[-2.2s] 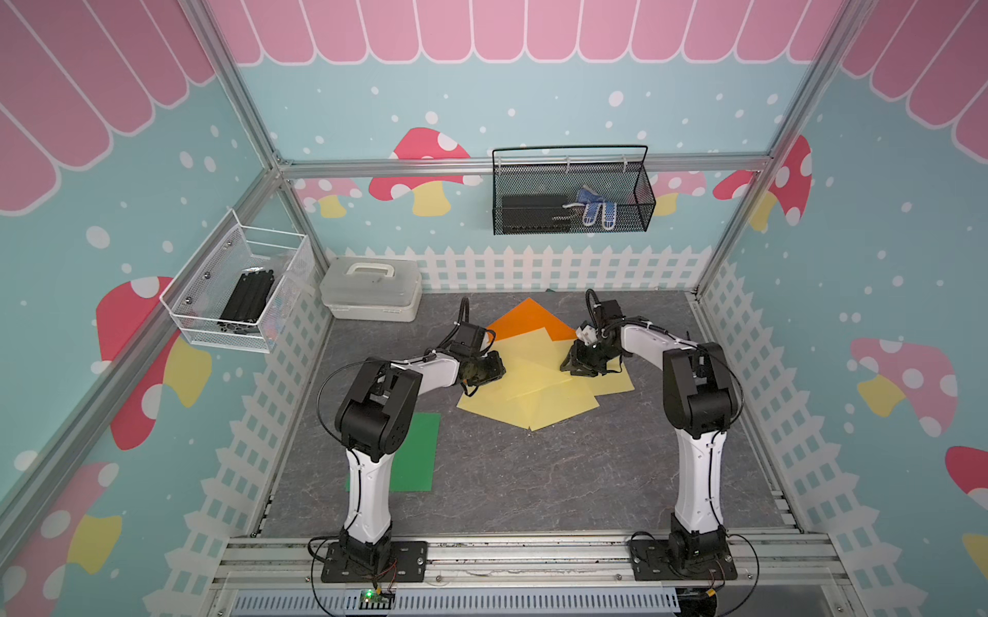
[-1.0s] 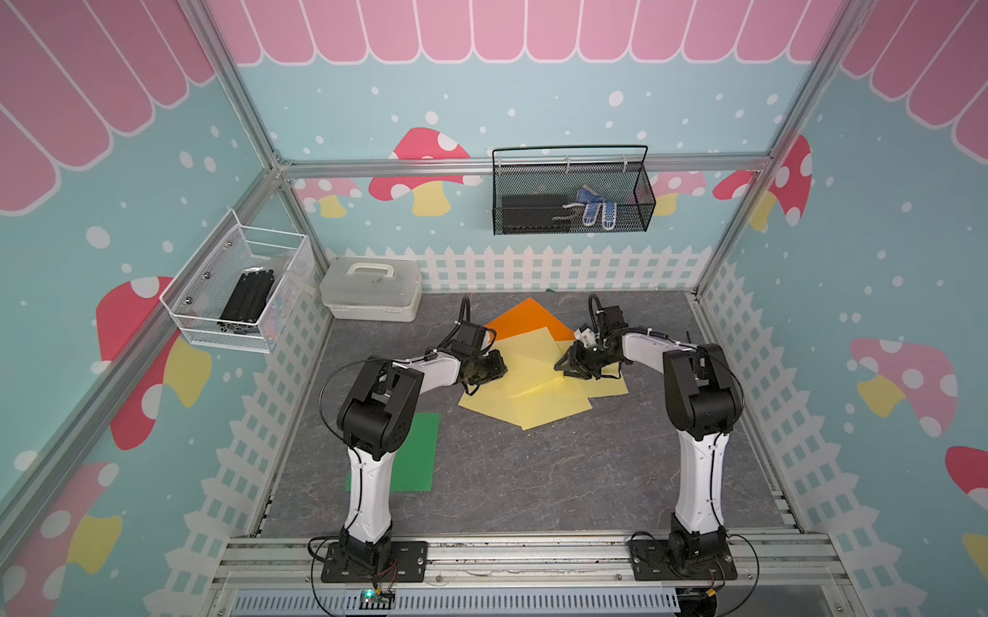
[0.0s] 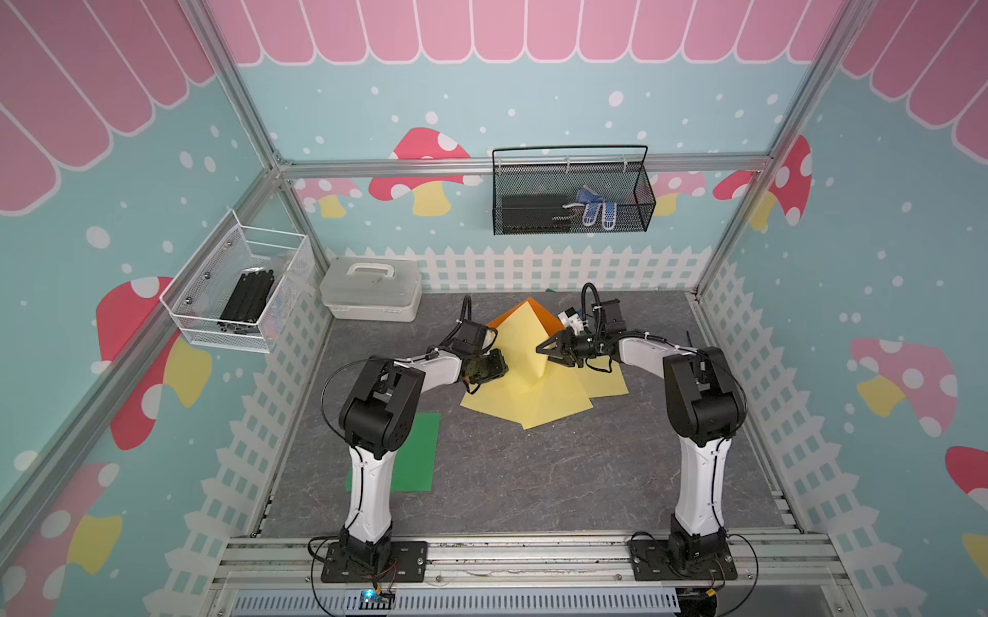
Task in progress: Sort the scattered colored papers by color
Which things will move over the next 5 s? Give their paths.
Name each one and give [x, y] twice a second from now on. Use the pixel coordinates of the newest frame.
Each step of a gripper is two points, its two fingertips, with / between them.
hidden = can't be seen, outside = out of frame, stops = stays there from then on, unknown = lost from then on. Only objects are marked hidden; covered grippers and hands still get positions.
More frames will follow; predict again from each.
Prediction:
robot's left gripper: [502, 371]/[508, 369] [501, 371]/[507, 369] [501, 371]/[507, 369] [501, 371]/[507, 369] [501, 371]/[507, 369] [501, 371]/[507, 369] [498, 374]/[505, 372] [498, 364]/[505, 361] [488, 358]/[497, 355] [475, 343]/[485, 338] [482, 333]/[487, 333]
robot's right gripper: [537, 349]/[542, 355] [542, 363]/[549, 368] [542, 368]/[550, 374] [534, 359]/[541, 368] [533, 349]/[538, 360] [525, 349]/[530, 359] [529, 353]/[534, 358] [537, 354]/[538, 355] [535, 353]/[536, 353] [537, 348]/[537, 348] [543, 342]/[543, 342]

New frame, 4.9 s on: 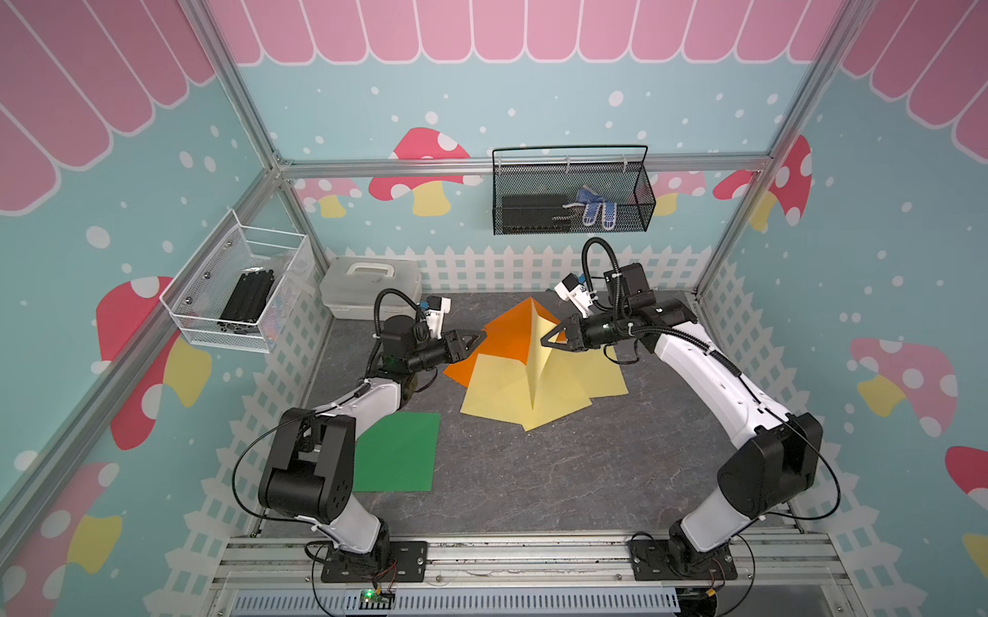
creased yellow paper sheet: [539, 350] [529, 356] [517, 355] [518, 359] [520, 373] [515, 379] [512, 381] [515, 380] [518, 378] [516, 381] [510, 393]
robot's left gripper: [479, 336]/[485, 335] [488, 328]/[489, 328] [496, 323]/[496, 324] [496, 320]/[495, 321] [498, 327]/[498, 327] [506, 330]/[506, 329] [510, 335]/[510, 334] [502, 338]/[502, 336] [493, 337]/[493, 336] stops
robot's right gripper: [542, 342]/[542, 342] [540, 339]/[540, 339] [533, 337]/[533, 337] [535, 346]/[535, 345] [528, 354]/[528, 354] [526, 348]/[526, 348] [529, 360]/[529, 360] [535, 368]/[535, 368] [544, 367]/[544, 367] stops

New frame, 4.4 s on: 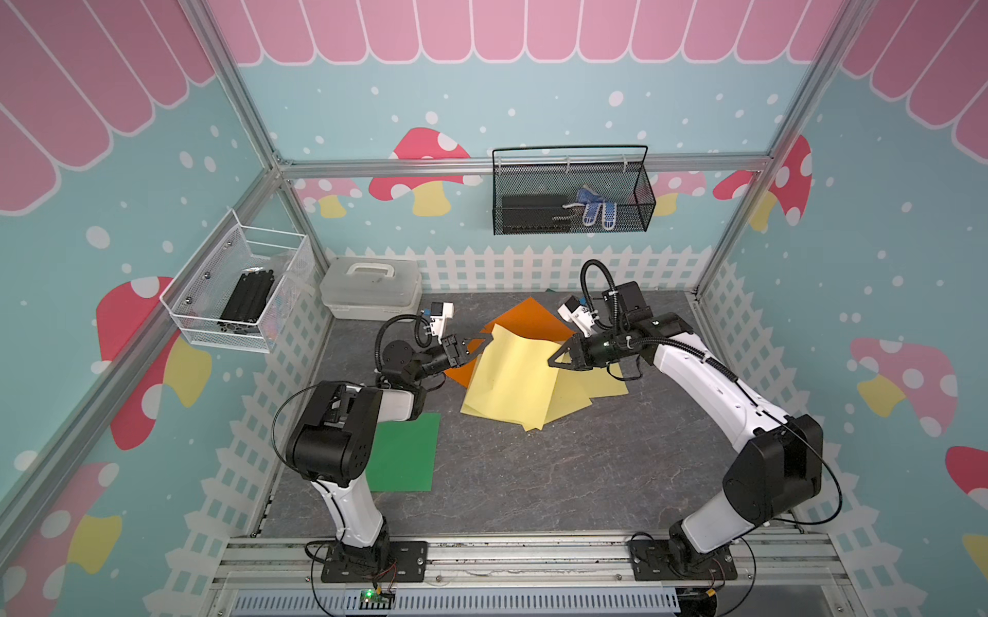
creased yellow paper sheet: [517, 378] [512, 390] [506, 402] [499, 424] [497, 446] [498, 463] [496, 470] stops
robot's left gripper: [492, 338]/[492, 337] [489, 342]/[489, 342] [485, 358]/[485, 358] [476, 396]/[477, 396] [460, 417]/[461, 416] [460, 433]/[460, 432] [457, 443]/[458, 442] [457, 440]/[460, 438] [451, 440]/[457, 436] [460, 386]/[469, 382] [452, 389]/[462, 381]
robot's right gripper: [549, 363]/[550, 363] [550, 362]/[550, 362] [547, 369]/[553, 371] [548, 372]/[556, 374] [549, 372]/[558, 374] [548, 373]/[557, 375] [548, 373]/[557, 375] [549, 373]/[557, 375] [549, 373]/[557, 375] [543, 382]/[552, 386] [526, 380]/[533, 383]

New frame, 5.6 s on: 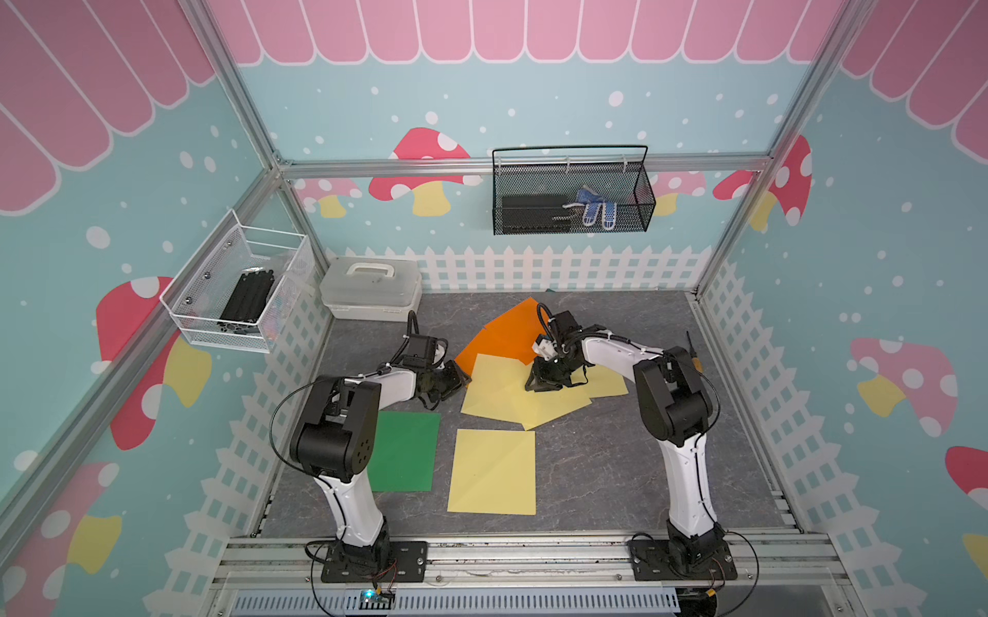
robot's left gripper: [460, 386]/[471, 379] [466, 386]/[476, 379] [463, 393]/[473, 387] [468, 396]/[475, 392] [477, 388]/[484, 384] [481, 379]/[487, 374] [484, 375]/[490, 371] [489, 371]/[491, 369] [488, 381]/[488, 381] [493, 358]/[493, 358] [489, 374]/[490, 373]
robot's right gripper: [527, 388]/[534, 390] [526, 388]/[534, 390] [527, 388]/[534, 390] [527, 388]/[534, 390] [527, 388]/[534, 390] [527, 388]/[534, 390] [527, 388]/[534, 390] [527, 389]/[534, 390] [526, 388]/[535, 389] [533, 362]/[544, 362] [540, 380]/[551, 381]

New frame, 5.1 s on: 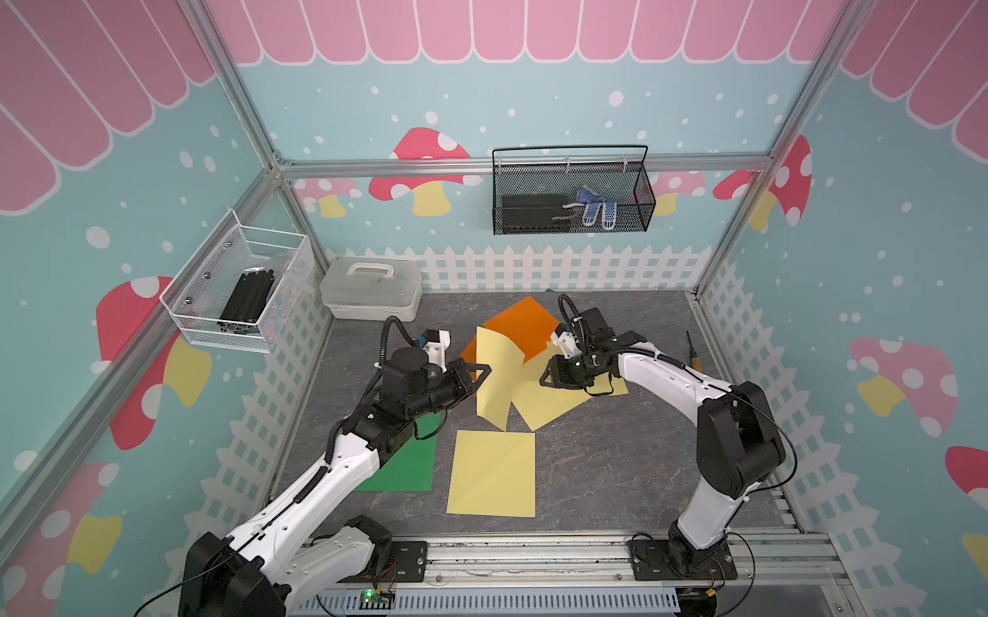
yellow paper sheet: [499, 375] [498, 410] [497, 445] [497, 460] [501, 446] [522, 438] [524, 476] [518, 475] [512, 474] stops
robot's left gripper: [489, 370]/[490, 369] [505, 401]/[506, 401] [483, 443]/[483, 442] [478, 450]/[478, 450] [490, 431]/[490, 431] [518, 423]/[519, 423] [498, 463]/[498, 462] [491, 462]/[491, 462] [483, 461]/[483, 460] [473, 467]/[481, 462] [452, 471]/[465, 462]

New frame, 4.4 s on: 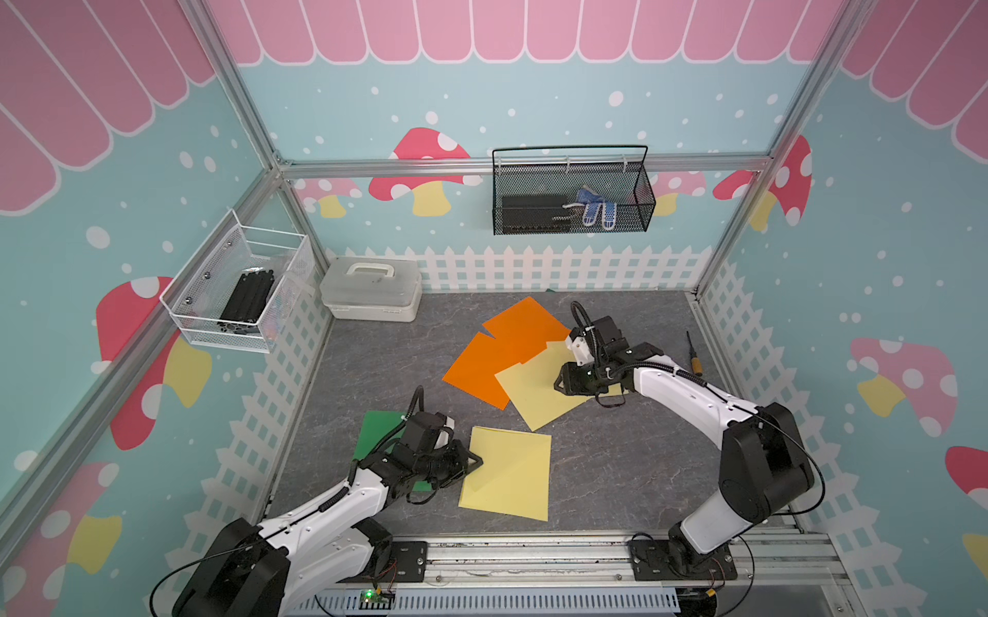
robot's left gripper: [476, 466]/[482, 462] [458, 470]/[470, 461] [454, 453]/[467, 444] [478, 396]/[490, 387] [491, 375]/[501, 366] [498, 388]/[509, 380] [501, 395]/[512, 387] [510, 403]/[522, 395] [519, 408]/[530, 399] [521, 406]/[532, 396] [527, 399]/[536, 388]

